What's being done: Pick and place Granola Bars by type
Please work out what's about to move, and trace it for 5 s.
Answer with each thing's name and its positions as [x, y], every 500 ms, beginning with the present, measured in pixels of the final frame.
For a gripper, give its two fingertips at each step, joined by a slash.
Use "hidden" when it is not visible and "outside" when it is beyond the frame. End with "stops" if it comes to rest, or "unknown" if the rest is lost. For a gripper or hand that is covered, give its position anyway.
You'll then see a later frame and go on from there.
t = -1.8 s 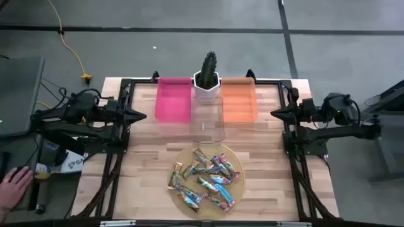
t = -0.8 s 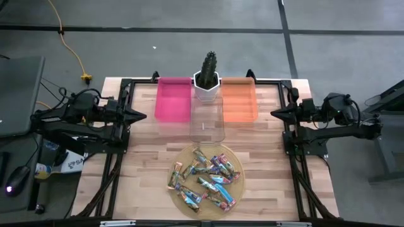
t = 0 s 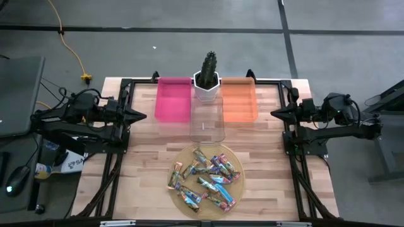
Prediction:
robot's right gripper: [269, 114]/[269, 114] [269, 114]/[269, 114] [269, 114]/[269, 114] [269, 114]/[269, 114] [272, 111]/[272, 111] [252, 114]/[252, 114] [244, 120]/[244, 120] [241, 152]/[241, 152] [232, 167]/[233, 166] [228, 163]/[232, 158] [223, 167]/[227, 162]

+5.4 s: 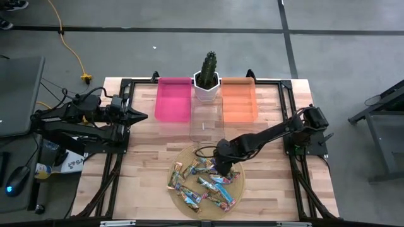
robot's right gripper: [224, 164]/[228, 158] [224, 166]/[229, 162] [224, 166]/[229, 162] [223, 168]/[228, 163] [225, 165]/[230, 161] [227, 164]/[232, 160] [226, 163]/[230, 160] [226, 160]/[229, 158] [225, 159]/[227, 158] [225, 140]/[226, 140] [236, 99]/[237, 99]

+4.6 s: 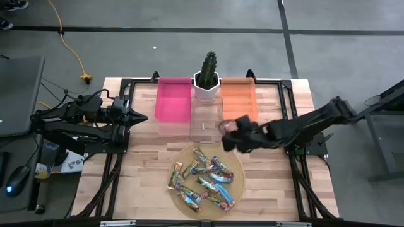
pink-ended granola bar: hidden hidden [246, 93] [246, 94] [245, 102] stops
robot's right gripper: [226, 132]/[228, 131] [238, 94]/[240, 94] [242, 87]/[244, 86] [243, 90]/[245, 89] [242, 99]/[244, 99] [243, 101]/[247, 101] [243, 89]/[248, 89] [241, 92]/[244, 90] [228, 129]/[229, 125] [218, 154]/[219, 147] [213, 175]/[215, 169]

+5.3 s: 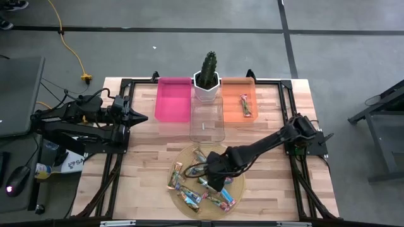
purple-ended granola bar: hidden hidden [222, 167] [222, 167] [222, 167] [219, 158] [214, 141] [211, 115] [213, 107] [210, 117] [212, 119]
robot's right gripper: [218, 174]/[221, 168] [224, 174]/[228, 169] [222, 172]/[227, 166] [224, 170]/[228, 165] [225, 169]/[227, 166] [224, 164]/[226, 162] [213, 146]/[214, 144] [209, 117]/[211, 117] [210, 113]/[212, 112] [208, 121]/[210, 121] [211, 122]/[213, 122]

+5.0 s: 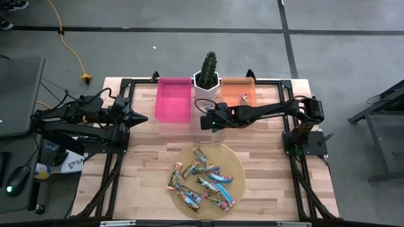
robot's right gripper: [211, 122]/[213, 122] [213, 125]/[216, 124] [212, 119]/[216, 118] [205, 125]/[208, 122] [217, 159]/[218, 154] [226, 180]/[226, 174] [227, 187]/[227, 180] [226, 184]/[226, 177] [226, 186]/[226, 178] stops

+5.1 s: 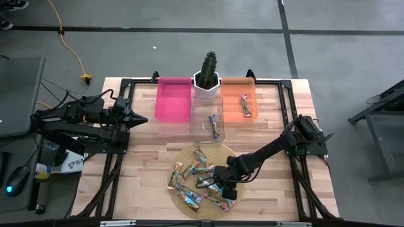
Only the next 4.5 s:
light blue granola bar: [220, 178] [218, 173] [211, 167] [203, 159] [215, 131] [230, 99] hidden hidden hidden hidden
robot's right gripper: [226, 184]/[227, 181] [224, 182]/[225, 179] [216, 175]/[217, 172] [207, 167]/[208, 164] [209, 142]/[210, 140] [229, 107]/[230, 107] [246, 97]/[247, 96] [243, 96]/[244, 95] [235, 103]/[236, 102] [237, 104]/[239, 103]

